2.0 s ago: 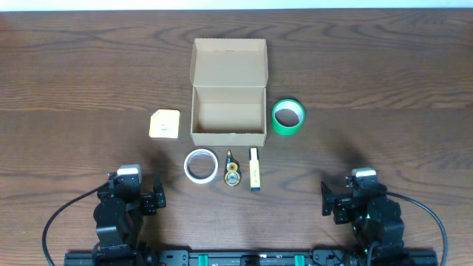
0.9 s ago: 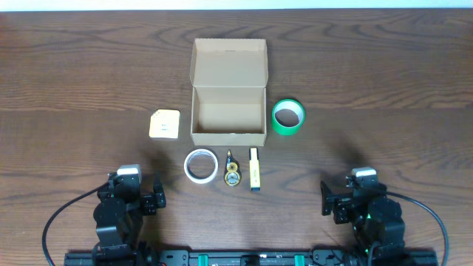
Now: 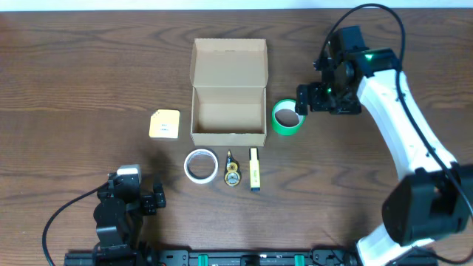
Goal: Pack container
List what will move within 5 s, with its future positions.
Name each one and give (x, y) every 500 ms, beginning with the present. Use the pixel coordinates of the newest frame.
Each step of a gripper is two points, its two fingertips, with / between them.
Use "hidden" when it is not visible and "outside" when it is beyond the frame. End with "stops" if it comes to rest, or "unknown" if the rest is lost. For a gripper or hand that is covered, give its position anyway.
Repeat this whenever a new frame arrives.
green tape roll: (288, 117) (291, 116) (296, 106) (286, 96) (257, 106) (240, 113) (240, 116) stops
robot's right gripper: (297, 108)/(332, 109) (295, 113)/(326, 113) (310, 119)/(311, 119) (286, 79)/(287, 79) (256, 88)/(257, 88) (249, 103)/(249, 102) (246, 107)/(252, 99) (239, 103)/(247, 92) (267, 140)/(307, 126) (260, 186)/(299, 190) (246, 175)/(277, 192)

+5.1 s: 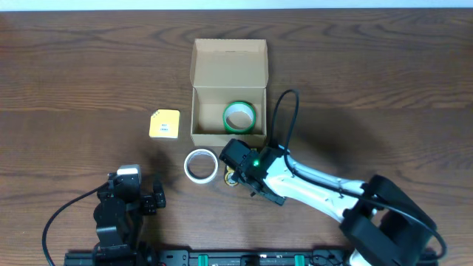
yellow highlighter: (254, 169) hidden hidden hidden hidden hidden hidden hidden (242, 113) stops
robot's right gripper: (247, 175)/(278, 192) (262, 176)/(269, 181) (278, 191)/(284, 194) (278, 170)/(285, 172) (261, 101)/(267, 99) (252, 108)/(258, 106) (244, 118)/(250, 115) (234, 106)/(247, 100) (257, 128)/(287, 119) (246, 179)/(279, 176) (223, 174)/(257, 185)

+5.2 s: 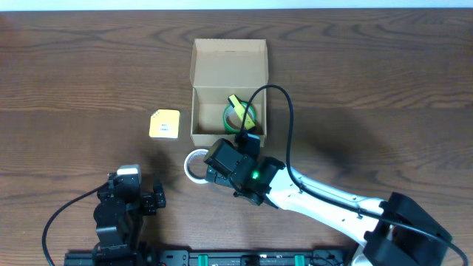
robot's right gripper: (213, 168)/(245, 176) (222, 177)/(250, 186) (225, 178)/(245, 186) (234, 189)/(251, 195) (230, 179)/(254, 185) (229, 173)/(253, 178) (234, 179)/(248, 182) (228, 196)/(243, 197) (231, 142)/(247, 143) (242, 115)/(258, 114) (244, 120)/(260, 118)

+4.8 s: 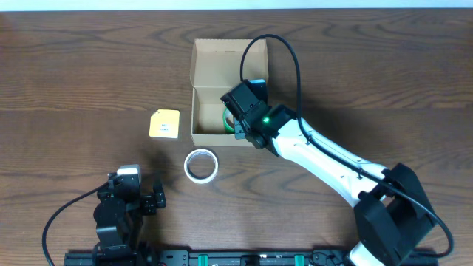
robot's left gripper: (119, 175)/(156, 173) (119, 175)/(156, 173) (119, 175)/(156, 173) (119, 175)/(156, 173) (119, 175)/(156, 173) (119, 175)/(156, 173) (119, 175)/(156, 173) (118, 174)/(155, 170) (101, 146)/(141, 138) (115, 130)/(151, 124) (132, 115)/(164, 108)
robot's right gripper: (244, 120)/(260, 118) (237, 118)/(263, 115) (224, 105)/(262, 97) (296, 160)/(339, 154) (320, 162)/(362, 165) (338, 171)/(377, 174) (331, 177)/(369, 174) stops

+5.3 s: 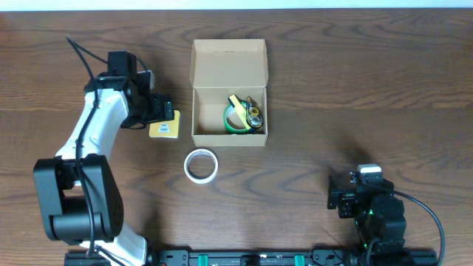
yellow notepad: (165, 124) (165, 124) (165, 124) (165, 124) (164, 109) (162, 84) (161, 64) hidden (216, 115) (211, 119) (211, 119)
robot's left gripper: (142, 118)/(173, 113) (149, 126)/(179, 123) (147, 128)/(178, 127) (149, 129)/(180, 128) (153, 129)/(177, 128) (145, 93)/(170, 93) (169, 71)/(196, 76) (208, 108)/(231, 112) (207, 117)/(234, 119) (205, 107)/(238, 109) (199, 111)/(234, 106)

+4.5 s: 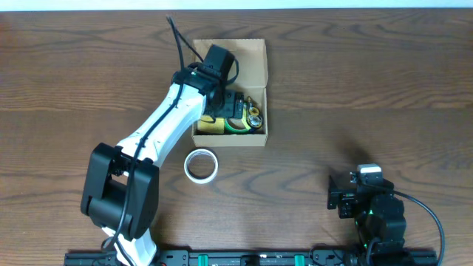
white tape roll: (201, 166) (201, 166) (201, 166) (201, 166) (201, 166) (200, 167) (189, 152) (190, 125) (210, 108) (217, 119) (217, 121)
robot's left gripper: (205, 107)/(238, 109) (199, 111)/(234, 106) (192, 180)/(222, 164) (181, 197)/(204, 171) (187, 195)/(202, 166) (190, 189)/(195, 178) (181, 181)/(182, 180) (174, 121)/(174, 120) (203, 107)/(203, 107) (194, 116)/(222, 108) (197, 75)/(230, 64)

